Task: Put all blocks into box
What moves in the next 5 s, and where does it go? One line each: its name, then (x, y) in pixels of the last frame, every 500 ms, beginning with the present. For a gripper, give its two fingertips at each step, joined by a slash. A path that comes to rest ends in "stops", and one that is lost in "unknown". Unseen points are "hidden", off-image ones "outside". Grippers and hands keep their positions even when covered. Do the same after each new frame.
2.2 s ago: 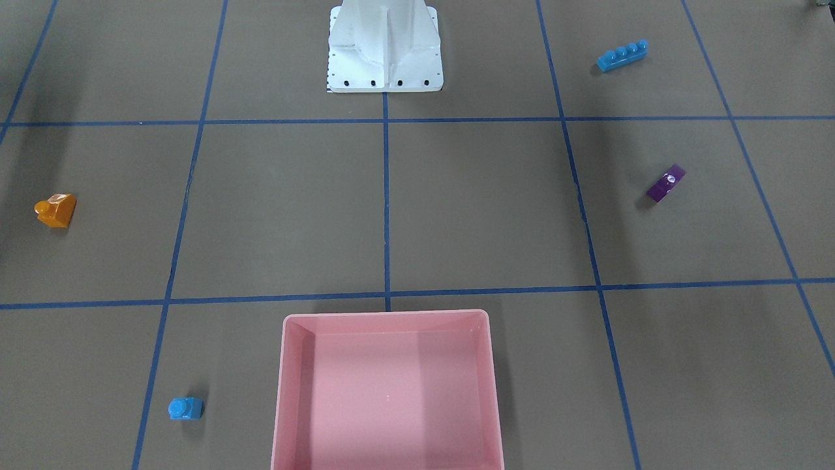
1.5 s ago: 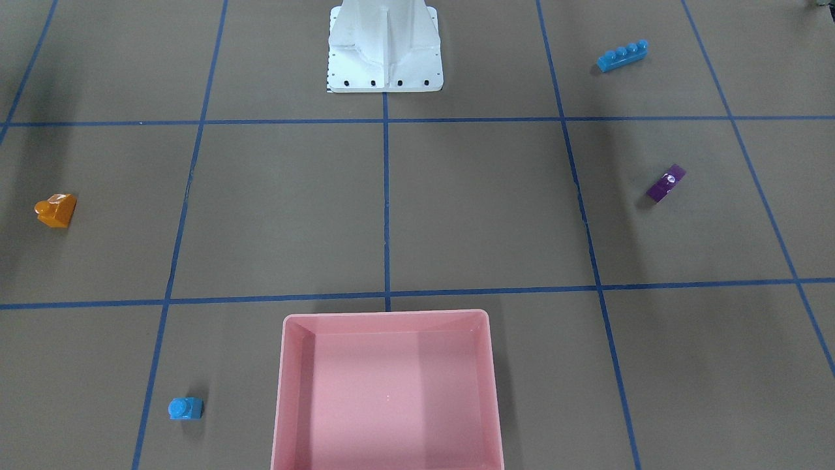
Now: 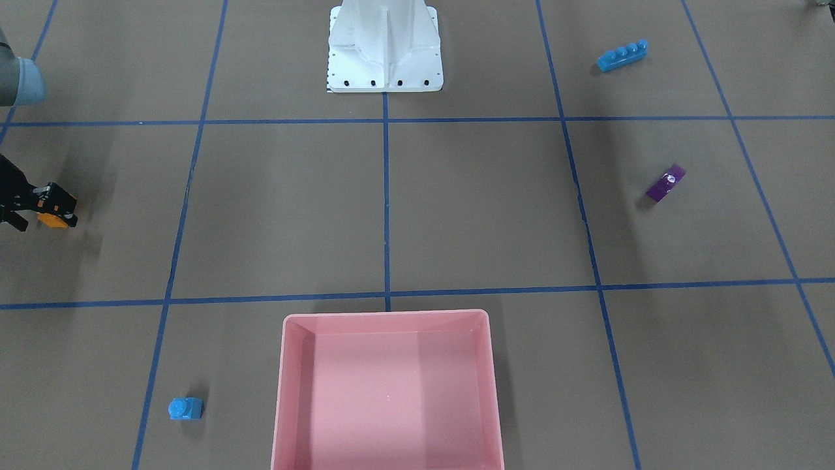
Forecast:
orange block: (56, 210) (72, 221) (88, 232) (104, 243) (185, 300) (266, 355) (303, 374) (320, 375) (337, 376) stops
robot's left gripper: outside outside outside outside outside outside outside outside outside outside/(832, 173) (787, 187)/(744, 161)
robot's right gripper: (74, 224)/(28, 229) (74, 220)/(39, 223) (78, 219)/(61, 222) (115, 251)/(97, 255) (195, 312)/(176, 316) (279, 377)/(256, 377) (337, 389)/(315, 388) (347, 385)/(324, 384) (359, 389)/(302, 387) (322, 397)/(256, 400) (231, 355)/(157, 364)

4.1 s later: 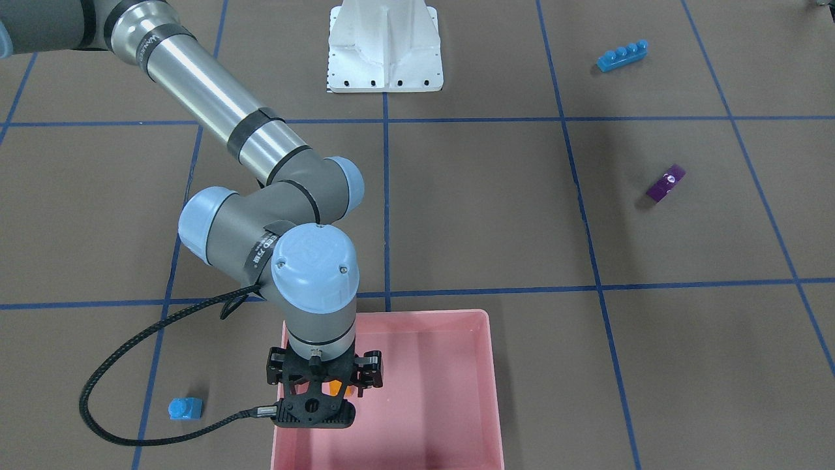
purple block: (665, 183) (665, 183) (665, 183) (665, 183) (666, 183) (666, 184) (663, 183) (653, 179) (570, 211) (472, 256) (452, 310)
robot's left gripper: outside outside/(822, 170) (776, 186)/(733, 161) (721, 187)/(680, 164) (697, 184)/(661, 161) (680, 192)/(653, 174) (670, 190)/(656, 181) (657, 183)/(641, 176) (579, 198)/(562, 194) (485, 261)/(465, 263) (451, 353)/(430, 361)
robot's right gripper: (357, 391)/(298, 389) (310, 394)/(243, 397) (220, 349)/(146, 358) (162, 306)/(91, 317) (119, 279)/(51, 293) (115, 278)/(48, 292) (114, 279)/(47, 292) (115, 286)/(50, 297) (123, 302)/(59, 314) (124, 335)/(61, 348) (124, 351)/(60, 363)

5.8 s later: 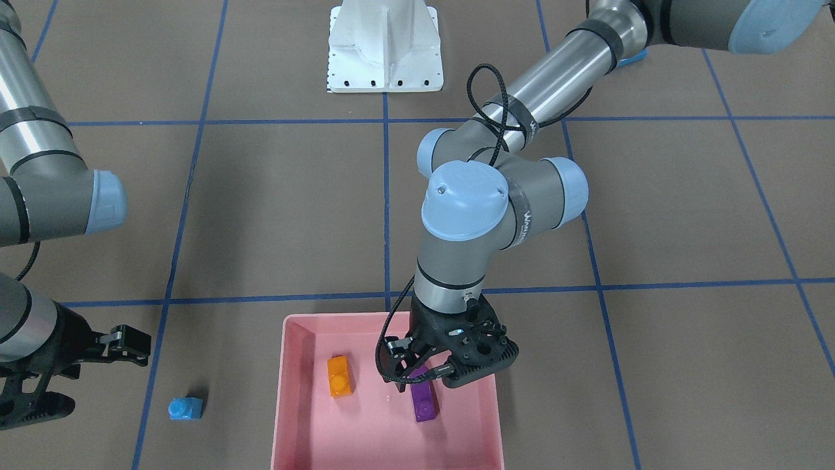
small blue block: (185, 409) (185, 409) (185, 409) (190, 417) (200, 434) (217, 448) (259, 450) (300, 452) (313, 453) stops
robot's left gripper: (452, 365)/(402, 383) (483, 340)/(429, 349) (501, 334)/(449, 341) (501, 333)/(448, 340) (498, 332)/(446, 338) (506, 325)/(455, 331) (528, 316)/(479, 322) (548, 308)/(500, 311) (570, 277)/(523, 277) (609, 206)/(566, 203) (603, 166)/(561, 155)
robot's right gripper: (145, 361)/(82, 373) (186, 396)/(125, 403) (209, 411)/(155, 414) (200, 411)/(179, 412) (192, 434)/(171, 433) (236, 457)/(215, 450) (297, 441)/(277, 432) (323, 428)/(274, 411) (288, 416)/(223, 402) (188, 368)/(120, 363) (110, 313)/(45, 312)

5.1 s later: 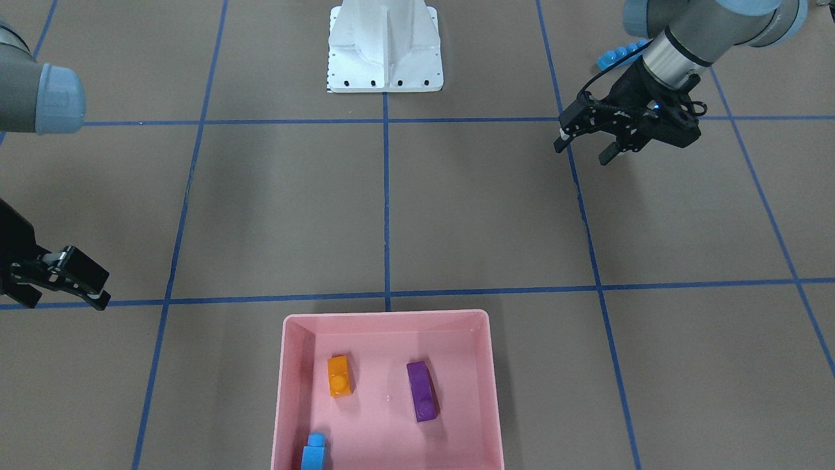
robot's left gripper: (599, 163)/(558, 151) (590, 127)/(551, 106) (628, 99)/(592, 76) (661, 85)/(627, 63) (654, 66)/(627, 41) (645, 55)/(621, 32) (647, 55)/(625, 33) (644, 57)/(624, 38) (640, 55)/(627, 43) stops
robot's right gripper: (105, 307)/(40, 305) (56, 247)/outside (10, 167)/outside (0, 150)/outside stops

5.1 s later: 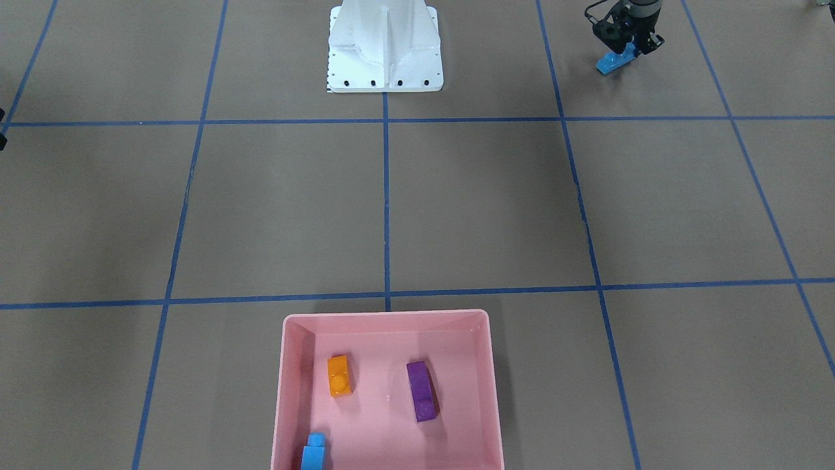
purple block: (421, 390) (421, 390) (421, 390) (421, 390) (421, 390) (421, 390) (418, 396) (412, 404) stops
long blue block: (618, 57) (604, 55) (578, 63) (548, 88) (518, 134) (487, 220) (470, 286) (462, 341) (457, 373) stops
robot's left gripper: (637, 55)/(627, 47) (623, 47)/(612, 39) (583, 62)/(571, 54) (545, 83)/(531, 75) (517, 122)/(502, 114) (484, 203)/(467, 198) (451, 302)/(430, 302) (448, 363)/(420, 369) (474, 303)/(421, 303) (581, 248)/(535, 235) (727, 222)/(678, 200)
robot's right gripper: (1, 148)/outside (1, 148)/outside outside outside outside outside outside outside outside outside outside

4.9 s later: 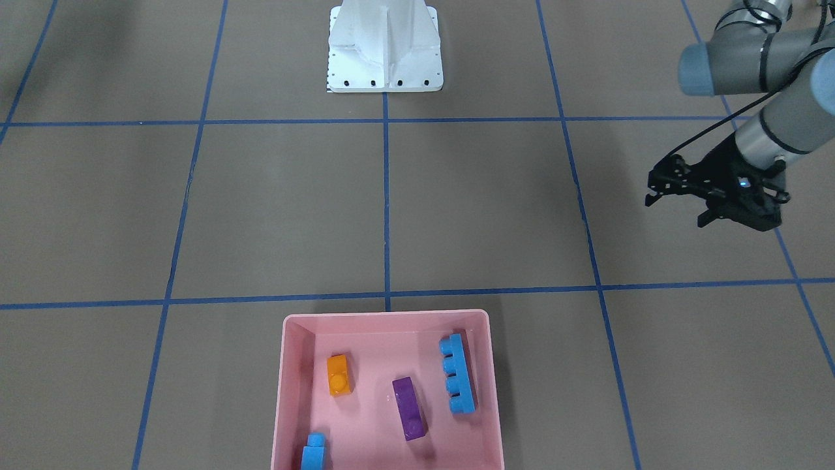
robot's left gripper: (698, 223)/(650, 204) (825, 205)/(775, 179) (834, 196)/(784, 170) (834, 193)/(784, 167) outside/(787, 166) outside/(788, 165) outside/(787, 163) outside/(787, 160) outside/(804, 151) outside outside

